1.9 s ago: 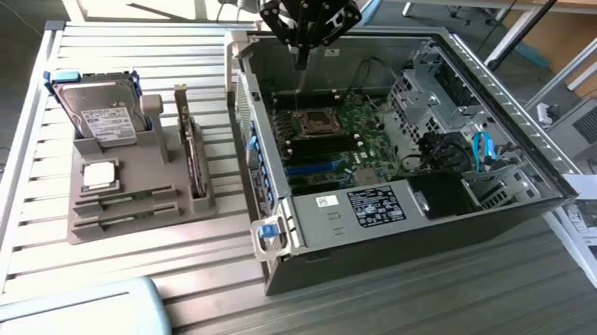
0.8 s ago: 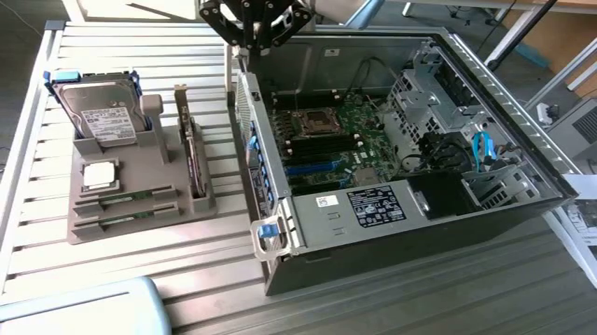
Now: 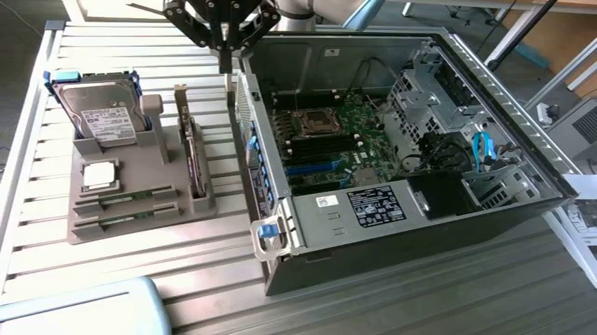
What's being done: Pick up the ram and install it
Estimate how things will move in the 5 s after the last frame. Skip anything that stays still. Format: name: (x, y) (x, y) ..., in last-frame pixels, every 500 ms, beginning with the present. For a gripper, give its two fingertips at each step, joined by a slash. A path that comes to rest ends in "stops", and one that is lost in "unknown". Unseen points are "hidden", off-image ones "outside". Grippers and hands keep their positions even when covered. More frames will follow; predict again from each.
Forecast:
gripper: (198, 91)/(197, 91) (179, 92)/(179, 92) (153, 92)/(152, 92) (133, 93)/(132, 93) (109, 93)/(108, 93) (88, 94)/(88, 94) (65, 95)/(65, 95) (52, 96)/(51, 96) (52, 96)/(51, 96) (49, 102)/(49, 102) (44, 113)/(43, 113)

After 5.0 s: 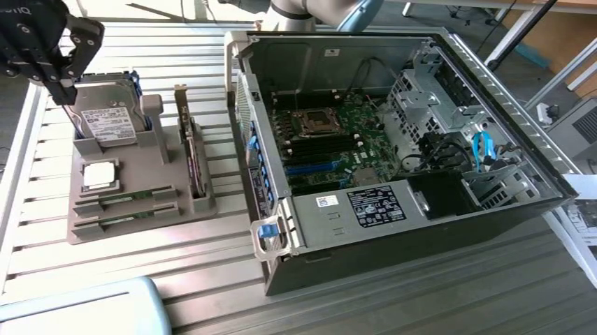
gripper: (44, 113)/(43, 113) (38, 127)/(38, 127) (33, 141)/(32, 141) (26, 157)/(26, 157) (21, 169)/(20, 169) stops

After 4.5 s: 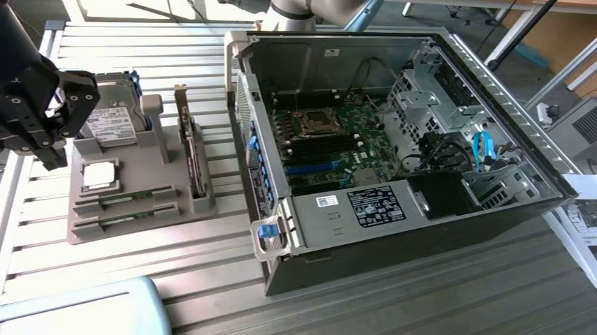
gripper: (20, 169)/(19, 169) (19, 170)/(18, 170) (19, 170)/(18, 171) (19, 172)/(18, 172) (19, 174)/(18, 174) (19, 175)/(19, 176) (19, 177)/(19, 177) (20, 179)/(19, 179) (20, 180)/(19, 181) stops

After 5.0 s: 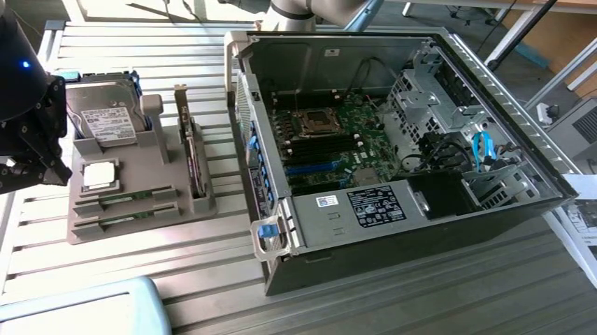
gripper: (21, 184)/(21, 185) (22, 187)/(21, 187) (22, 187)/(21, 187) (25, 182)/(19, 193) (29, 176)/(14, 200) (32, 181)/(21, 205) (43, 192)/(37, 215) (72, 196)/(68, 219) (85, 191)/(83, 211) (89, 195)/(86, 215) (91, 199)/(89, 219)

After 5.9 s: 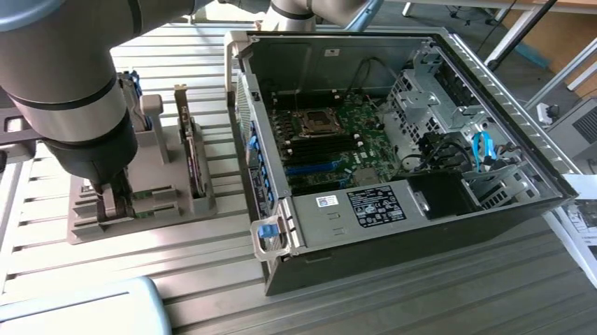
gripper: (95, 206)/(93, 226) (97, 211)/(95, 231) (99, 215)/(97, 234) (102, 218)/(100, 238) (104, 220)/(103, 239) (106, 223)/(104, 242) (106, 223)/(105, 242) (106, 227)/(105, 238) stops

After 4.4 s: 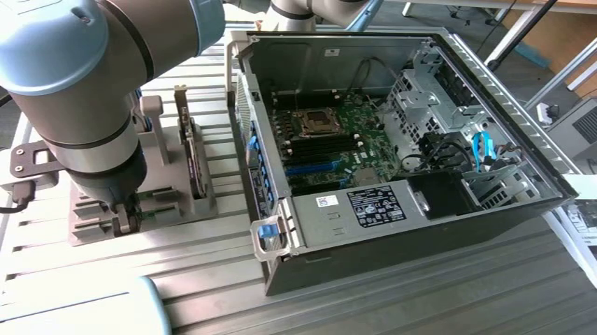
green RAM stick: (127, 219) (127, 219) (126, 217) (124, 215) (122, 213) (120, 210) (116, 205) (109, 195) (99, 182) (91, 172) (83, 161)
gripper: (106, 232)/(106, 233) (106, 232)/(106, 233) (105, 230)/(105, 232) (103, 227)/(103, 229) (101, 224)/(100, 226) (98, 221)/(98, 223) (95, 216)/(95, 218) (87, 205)/(87, 207) (76, 190)/(76, 192) (68, 178)/(67, 181) (59, 166)/(59, 168)

